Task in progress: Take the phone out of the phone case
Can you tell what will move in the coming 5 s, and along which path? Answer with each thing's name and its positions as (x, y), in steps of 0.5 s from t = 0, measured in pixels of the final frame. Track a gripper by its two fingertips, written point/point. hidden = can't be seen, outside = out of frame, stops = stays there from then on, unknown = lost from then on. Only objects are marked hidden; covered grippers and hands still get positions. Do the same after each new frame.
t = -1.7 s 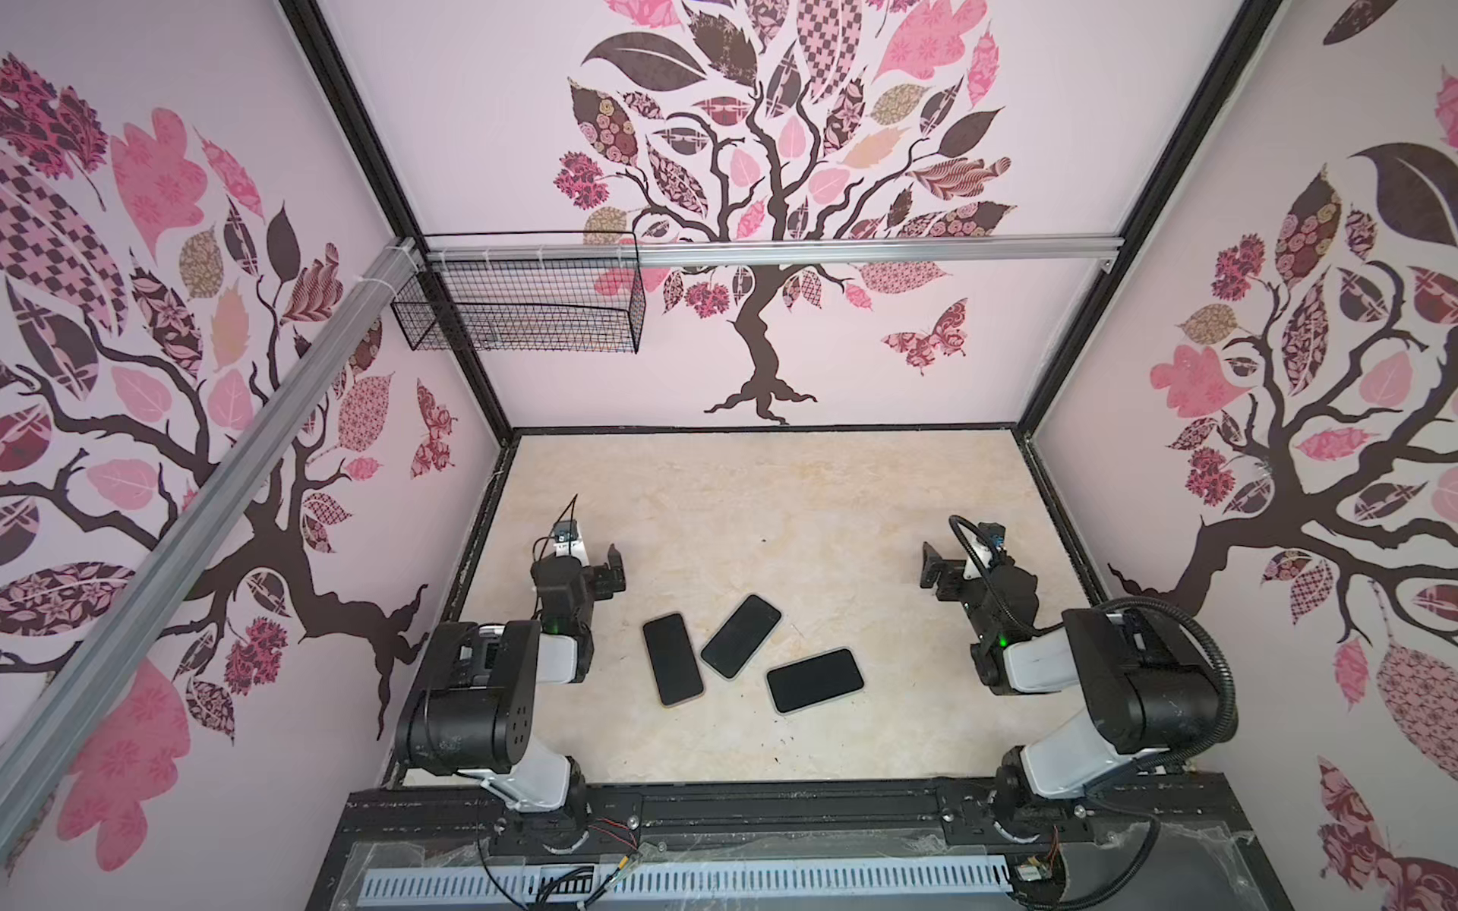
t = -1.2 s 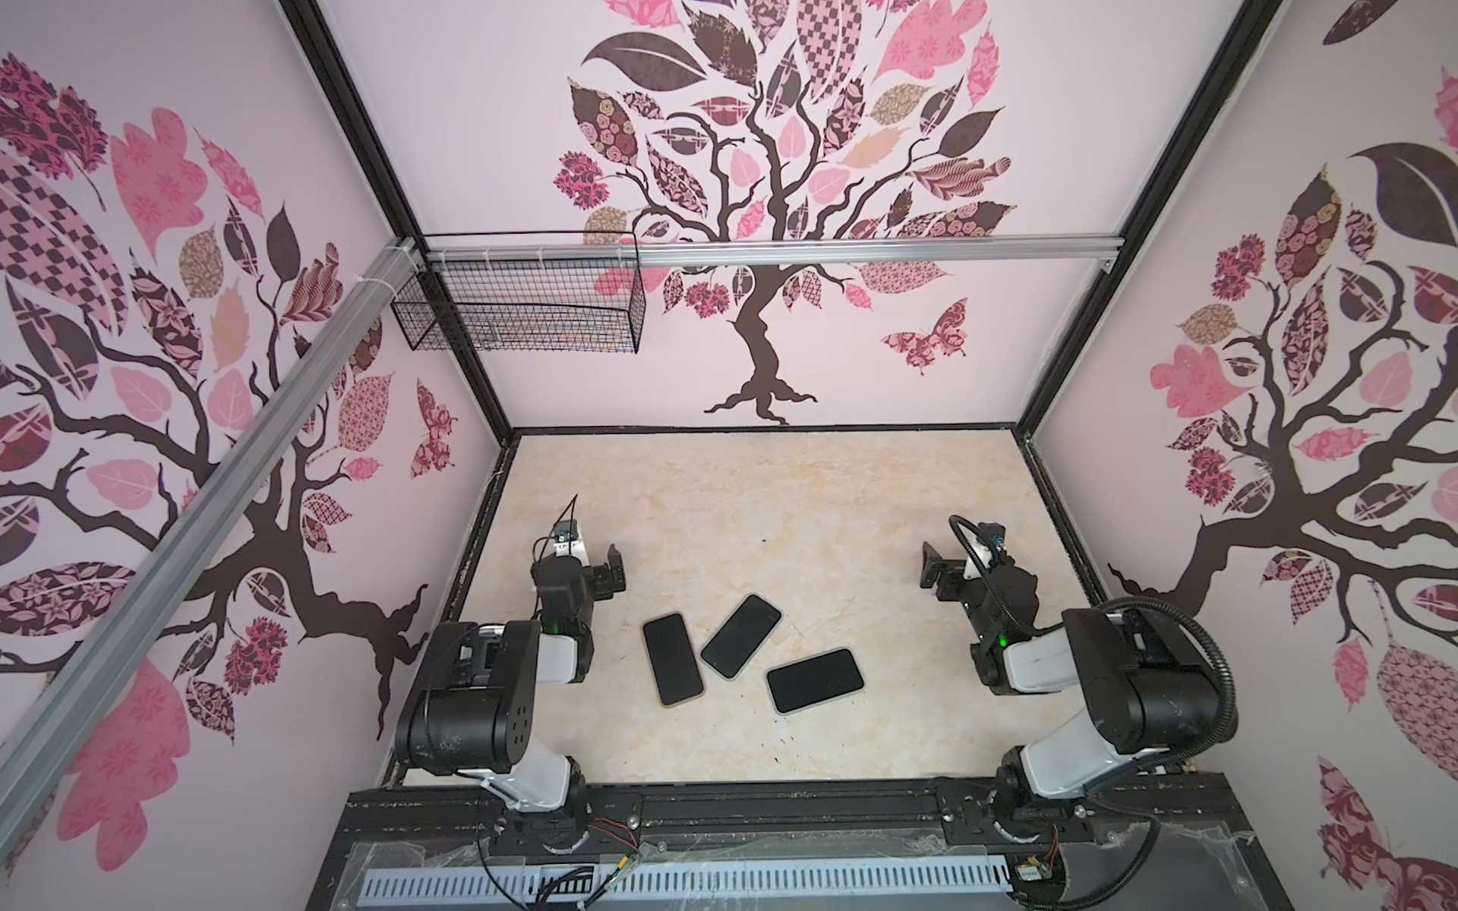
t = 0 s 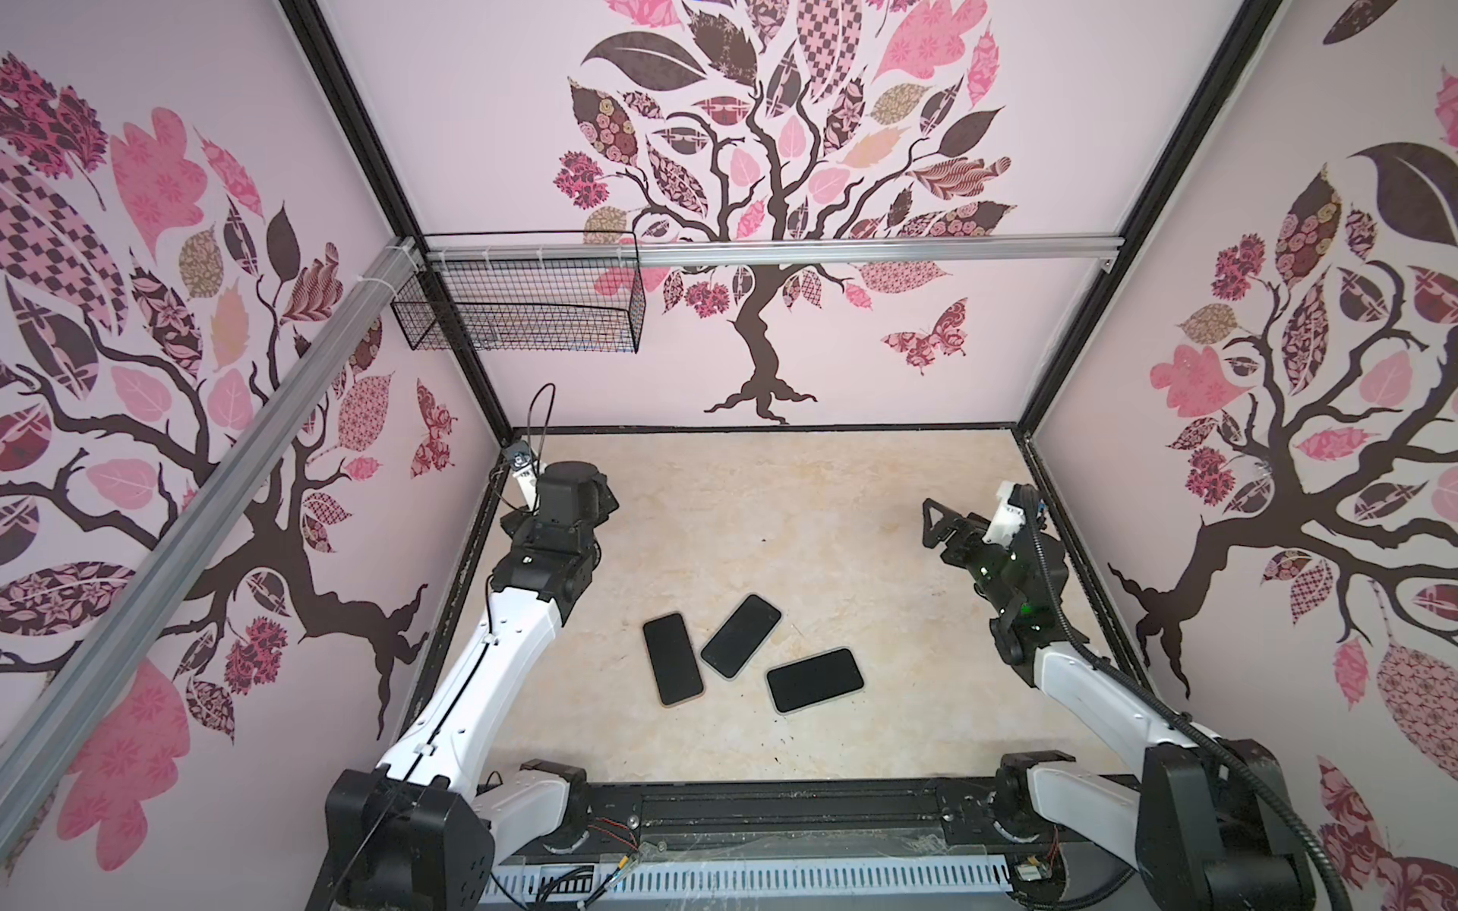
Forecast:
black smartphone: (672, 658) (672, 658) (672, 658) (672, 658) (672, 658) (672, 659) (672, 661) (680, 658) (719, 640) (747, 648) (765, 649)
pink phone case: (672, 658) (672, 658) (672, 658) (672, 658) (672, 658) (672, 659) (672, 661) (680, 658) (719, 640) (747, 648) (765, 649)
robot's left gripper: (528, 508)/(585, 476) (619, 598)/(677, 581) (625, 659)/(680, 635) (635, 665)/(688, 641) (644, 662)/(693, 643) (647, 667)/(695, 650) (649, 678)/(692, 665) (660, 672)/(700, 662) (704, 646)/(741, 642) (730, 659)/(767, 663) (748, 654)/(784, 664)
robot's right gripper: (926, 502)/(968, 516) (826, 566)/(869, 572) (742, 618)/(791, 611) (769, 613)/(822, 610) (786, 600)/(841, 598) (793, 602)/(848, 601) (795, 606)/(850, 606) (822, 591)/(869, 603) (787, 608)/(818, 622) (767, 604)/(790, 617) (766, 617)/(778, 624)

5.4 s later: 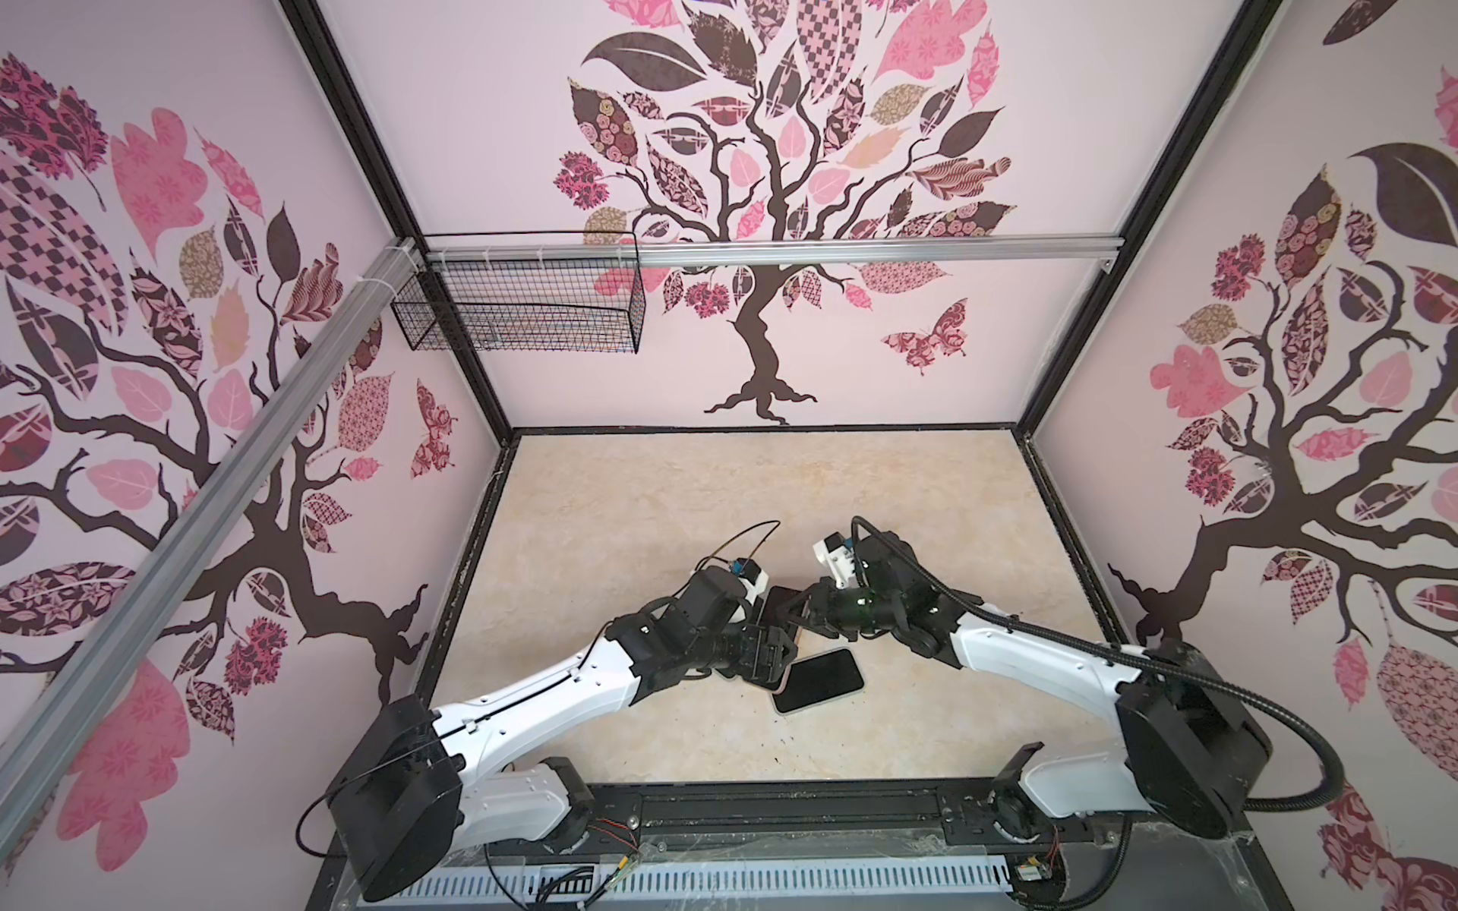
black smartphone: (774, 638) (848, 565) (846, 551) (845, 537) (849, 541) (853, 544) (854, 549) (827, 576) (793, 578) stops
pink phone case: (774, 638) (848, 565) (846, 551) (845, 537) (849, 541) (853, 544) (854, 549) (827, 576) (793, 576) stops
robot's left gripper: (754, 641)/(795, 652) (746, 582)/(789, 580) (766, 552)/(799, 563) (787, 550)/(806, 567) (814, 572)/(819, 585) (819, 571)/(821, 578) (818, 575)/(819, 577) (789, 597)/(790, 602) (757, 593)/(758, 597) stops
robot's right gripper: (781, 610)/(785, 612) (859, 543)/(862, 544) (868, 516)/(870, 514) (863, 513)/(862, 511) (875, 514)/(872, 512) (873, 520)/(870, 518) (882, 526)/(873, 517) (890, 535)/(900, 507) (850, 560)/(851, 530) (841, 556)/(838, 535) (837, 555)/(831, 538)

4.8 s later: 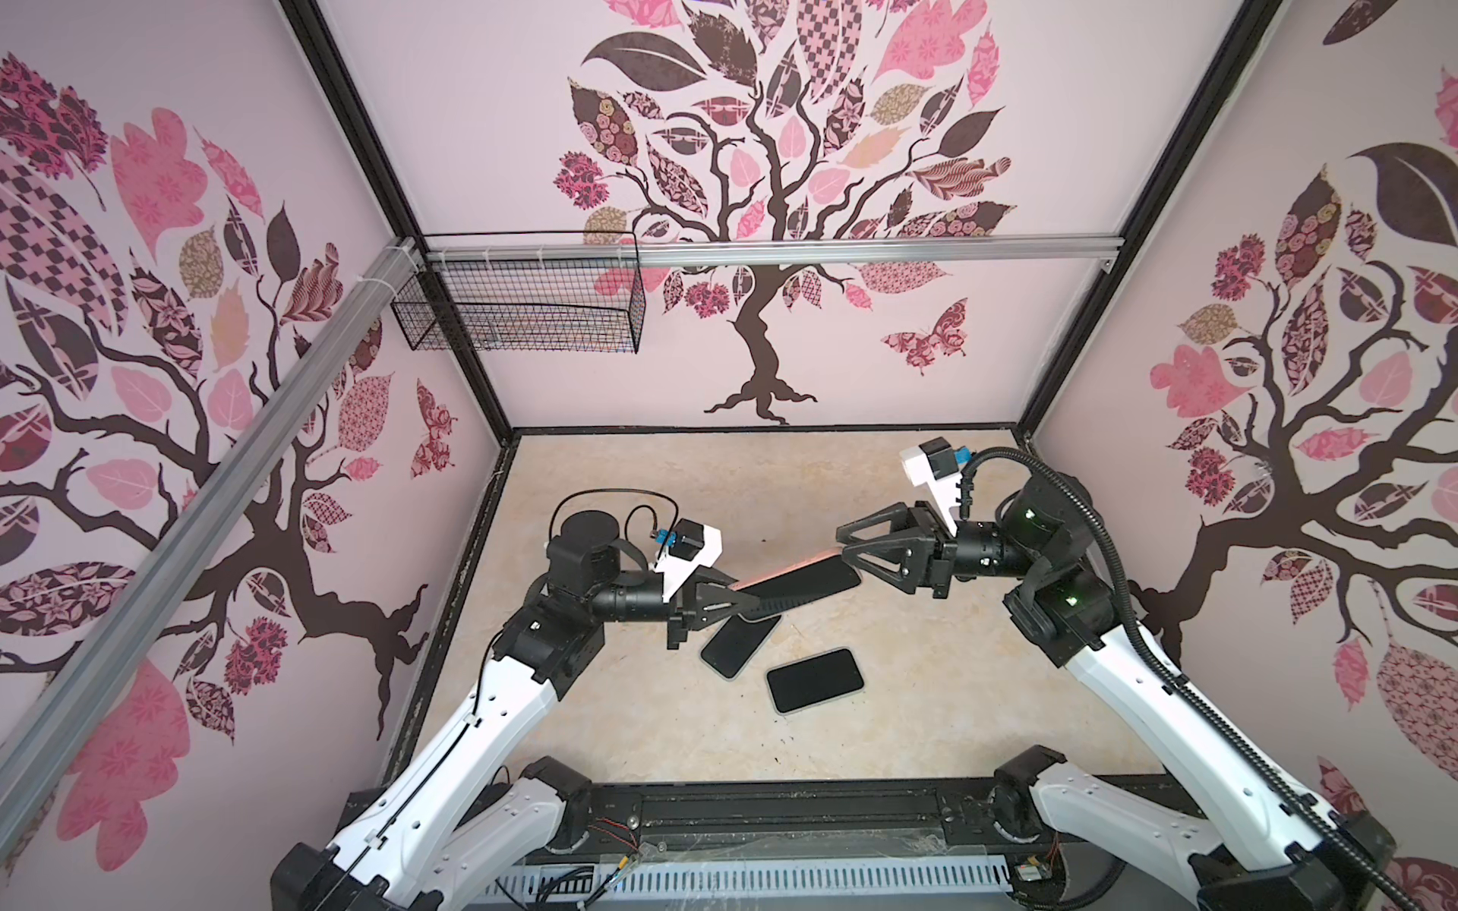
black smartphone: (795, 588) (795, 588) (793, 588) (789, 587) (780, 584) (774, 583) (768, 576) (768, 506) (768, 471) (781, 462) (786, 467)
pink phone case: (795, 583) (795, 583) (793, 583) (789, 582) (780, 580) (774, 578) (768, 572) (765, 503) (768, 471) (781, 462) (786, 467)
robot's left gripper: (757, 595)/(757, 600) (757, 592)/(758, 597) (755, 589)/(756, 594) (749, 586)/(750, 592) (744, 580)/(745, 585) (738, 585)/(740, 591) (734, 581)/(736, 588) (735, 529)/(738, 533) (741, 496)/(743, 497) (753, 488)/(754, 489) (755, 495)/(756, 496)
robot's right gripper: (843, 552)/(837, 535) (831, 557)/(827, 545) (829, 552)/(826, 545) (826, 553)/(824, 548) (824, 550)/(821, 547) (814, 543)/(814, 543) (833, 515)/(838, 515) (847, 526)/(854, 512) (824, 533)/(817, 518) (790, 535)/(780, 523) (776, 521)/(768, 511)

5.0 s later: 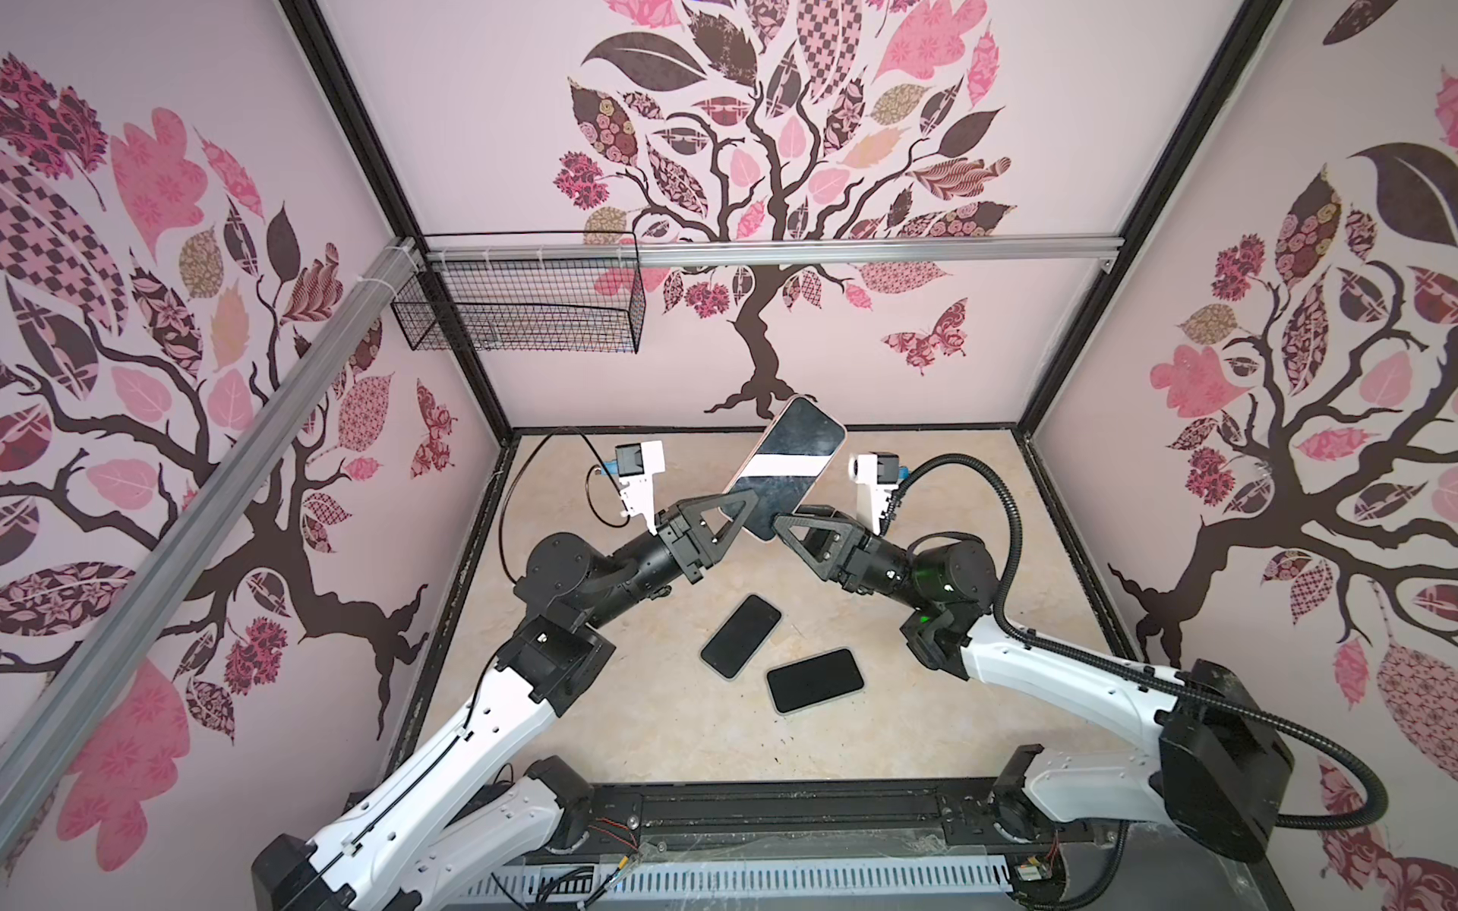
black smartphone: (786, 467) (786, 471) (791, 491) (798, 517) (805, 542) (802, 549) (796, 553) stops
pink phone case: (786, 467) (786, 471) (793, 491) (801, 515) (809, 539) (806, 546) (801, 548) stops
robot's left gripper: (755, 495)/(756, 496) (756, 497)/(757, 498) (750, 499)/(759, 505) (699, 490)/(749, 527) (731, 487)/(764, 539) (756, 504)/(776, 547) (772, 515)/(785, 550) (777, 521)/(788, 554) (767, 525)/(781, 561) stops
robot's right gripper: (776, 521)/(768, 511) (772, 512)/(768, 508) (769, 514)/(767, 511) (797, 539)/(799, 533) (808, 570)/(812, 564) (804, 576)/(807, 569) (798, 581)/(800, 574) stops

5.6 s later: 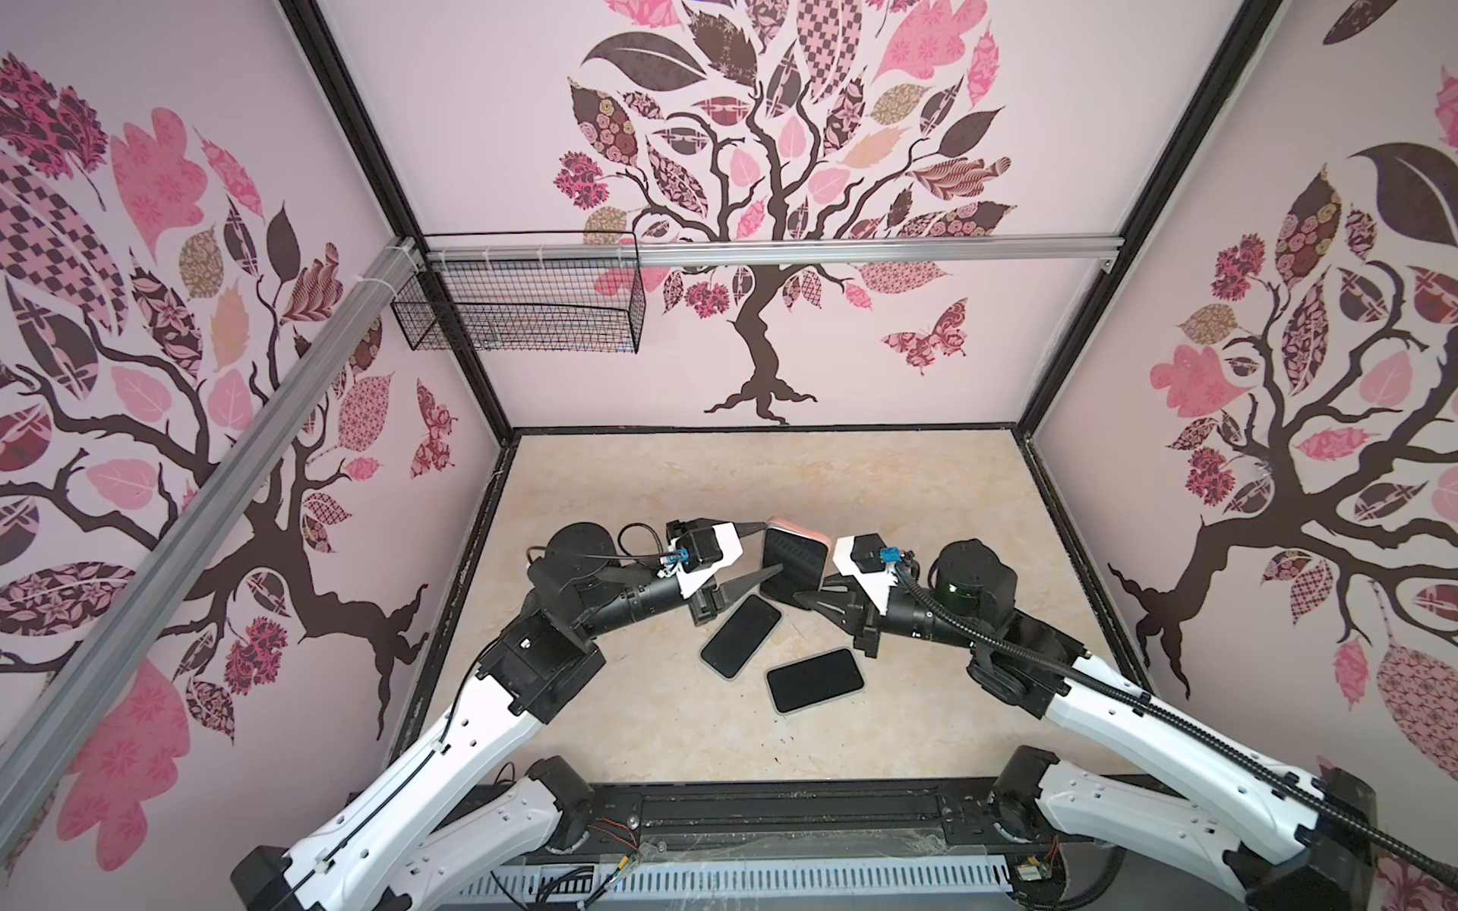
black smartphone: (793, 567) (795, 571) (797, 574) (797, 589) (798, 601) (800, 599) (786, 626) (769, 629) stops
pink phone case: (797, 563) (798, 565) (800, 567) (801, 580) (802, 589) (804, 588) (791, 612) (772, 619) stops
robot's left gripper: (768, 529)/(782, 567) (772, 531)/(784, 568) (775, 536)/(786, 572) (790, 555)/(796, 589) (792, 576)/(794, 607) (792, 588)/(792, 605) (787, 618)/(787, 622) (777, 622)/(777, 626) stops
robot's right gripper: (796, 597)/(798, 590) (797, 600)/(799, 592) (800, 603)/(802, 596) (802, 614)/(804, 606) (804, 621)/(805, 613) (806, 619)/(806, 610) (826, 625)/(831, 587) (814, 613)/(821, 570) (795, 620)/(799, 586) stops

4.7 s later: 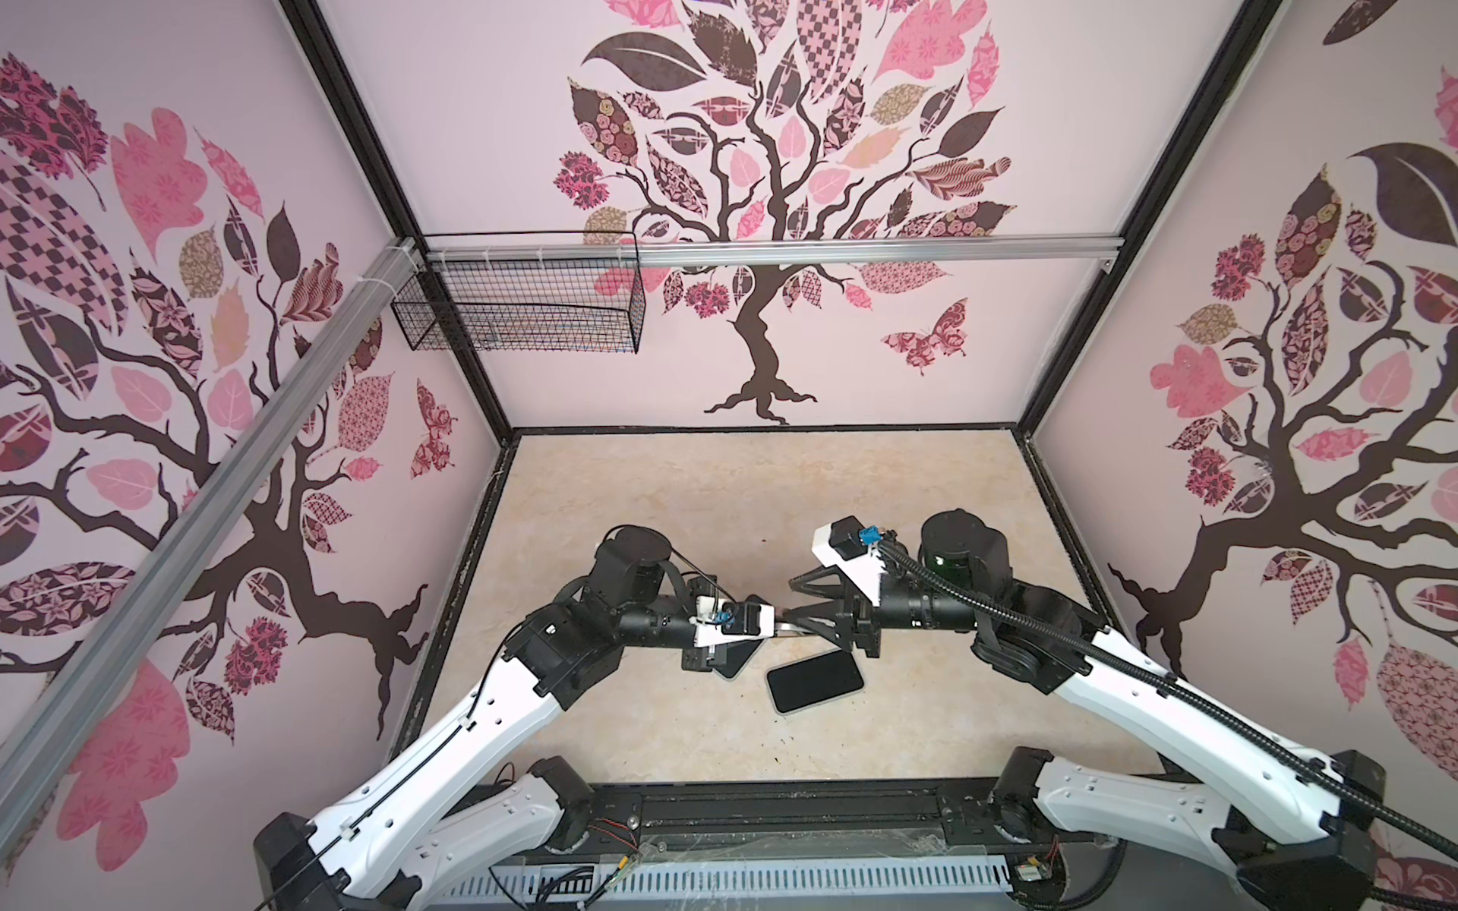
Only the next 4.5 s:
black smartphone: (765, 631) (764, 630) (763, 627) (759, 625) (748, 612) (720, 573) (694, 570) (678, 577) (680, 585) (681, 592)
pink phone case: (768, 624) (769, 620) (773, 614) (792, 592) (817, 567) (816, 571) (799, 568) (775, 567) (753, 573) (736, 581)
robot's left gripper: (776, 627)/(776, 631) (773, 625)/(773, 629) (770, 625)/(770, 629) (769, 622)/(769, 626) (752, 603)/(753, 606) (713, 534)/(715, 534) (679, 543)/(680, 542) (672, 567)/(674, 567) stops
robot's right gripper: (785, 614)/(791, 585) (791, 613)/(798, 583) (787, 615)/(790, 597) (792, 591)/(794, 587) (830, 555)/(833, 553) (832, 552)/(835, 551) (823, 545)/(825, 545) (791, 552)/(793, 553) (769, 553)/(770, 553) (761, 557)/(763, 558)

